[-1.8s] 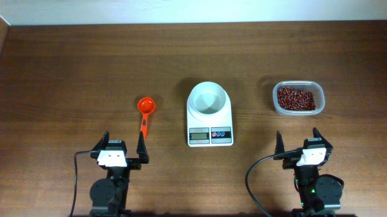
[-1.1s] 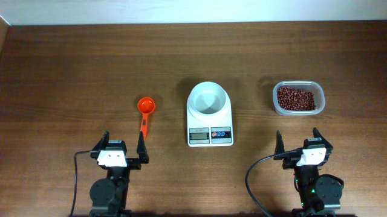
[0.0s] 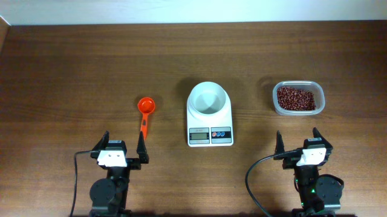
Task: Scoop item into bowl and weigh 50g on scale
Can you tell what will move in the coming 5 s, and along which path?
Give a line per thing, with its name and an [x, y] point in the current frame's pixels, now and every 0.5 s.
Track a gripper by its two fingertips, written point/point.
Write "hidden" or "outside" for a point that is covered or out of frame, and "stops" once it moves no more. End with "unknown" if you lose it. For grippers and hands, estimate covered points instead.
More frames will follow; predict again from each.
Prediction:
robot's left gripper: [108, 133]/[141, 132] [108, 133]/[141, 132] [108, 133]/[141, 132] [108, 133]/[141, 132] [108, 133]/[141, 132] [108, 133]/[141, 132] [108, 133]/[141, 132] [108, 133]/[141, 132] [108, 133]/[141, 132] [108, 131]/[141, 131] [115, 119]/[148, 123]

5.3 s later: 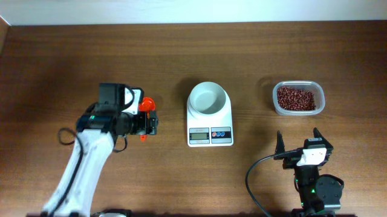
orange measuring scoop: [146, 114] [146, 114] [148, 115] [146, 115] [146, 115] [146, 115] [147, 115] [147, 114] [144, 110] [141, 103] [154, 98]
robot's left gripper: [130, 123]/[158, 123] [140, 121]/[152, 121] [142, 116]/[153, 117] [143, 117]/[153, 116] [145, 117]/[152, 116] [145, 119]/[151, 119] [142, 118]/[153, 117] [144, 120]/[153, 118] [146, 117]/[150, 116] [144, 108]/[147, 106] [160, 102]/[161, 98]

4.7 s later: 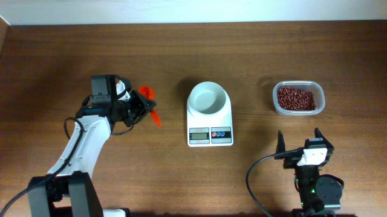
orange measuring scoop: [149, 102] [157, 95] [159, 93] [166, 93] [174, 93] [180, 93] [181, 92] [180, 89] [227, 90] [309, 98] [308, 98]
robot's left gripper: [152, 107]/[154, 104] [162, 99]/[162, 96] [164, 98]/[164, 94] [175, 100]/[175, 96] [185, 102]/[186, 97] [186, 99]/[186, 94] [187, 99]/[187, 95] [186, 106]/[190, 89] [174, 88]/[183, 76] [171, 95]/[185, 91] [170, 97]/[184, 94]
robot's right gripper: [281, 132]/[314, 129] [287, 113]/[322, 109] [241, 88]/[247, 86] [181, 106]/[199, 100] [176, 107]/[188, 105] [178, 104]/[186, 104] [180, 101]/[184, 101] [183, 100]/[184, 100] [235, 93]/[235, 93] [309, 95]/[309, 95] [307, 93]/[307, 93]

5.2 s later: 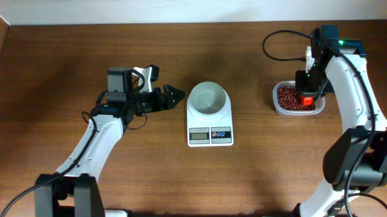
orange measuring scoop: [307, 98] [302, 99] [295, 101] [293, 103] [293, 103] hidden hidden hidden [308, 105] stops
robot's left gripper: [170, 98]/[184, 94] [169, 99]/[184, 95] [169, 99]/[184, 95] [166, 100]/[182, 95] [165, 100]/[182, 95] [161, 102]/[181, 96] [161, 102]/[181, 96] [161, 102]/[181, 96] [161, 102]/[181, 96] [160, 102]/[180, 96] [157, 100]/[179, 94]
robot's right gripper: [306, 95]/[308, 95] [299, 94]/[318, 94] [296, 92]/[311, 93] [260, 99]/[277, 99] [252, 107]/[275, 103] [261, 118]/[284, 114] [275, 112]/[295, 108] [287, 109]/[304, 106] [302, 101]/[318, 100] [314, 100]/[330, 102] [305, 120]/[318, 122]

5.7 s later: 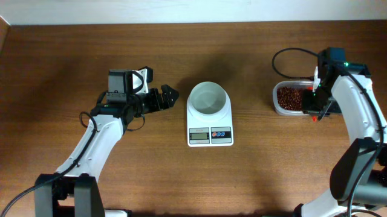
orange measuring scoop: [313, 102] [315, 96] [306, 98] [296, 101] [295, 101] [295, 101] [296, 101] [296, 101] [297, 100] [306, 95] [302, 93]
robot's right gripper: [313, 113]/[314, 113] [320, 99]/[320, 99] [303, 112]/[303, 112] [292, 114]/[307, 111] [310, 93]/[332, 97] [284, 121]/[310, 126] [292, 124]/[302, 125] [298, 119]/[307, 120] [300, 114]/[300, 114] [309, 110]/[309, 110] [309, 104]/[309, 104]

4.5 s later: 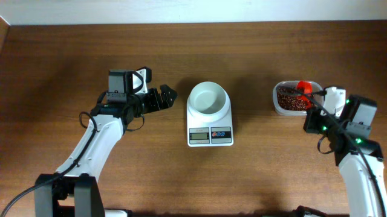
orange measuring scoop: [306, 95] [302, 93] [300, 96] stops
robot's right gripper: [309, 110]/[309, 110] [309, 104]/[309, 104] [313, 104]/[313, 104] [300, 105]/[308, 104] [300, 95]/[319, 94] [295, 105]/[313, 106] [294, 108]/[305, 108] [298, 104]/[302, 103] [299, 102]/[300, 102] [297, 102]/[301, 102] [300, 102]/[301, 102]

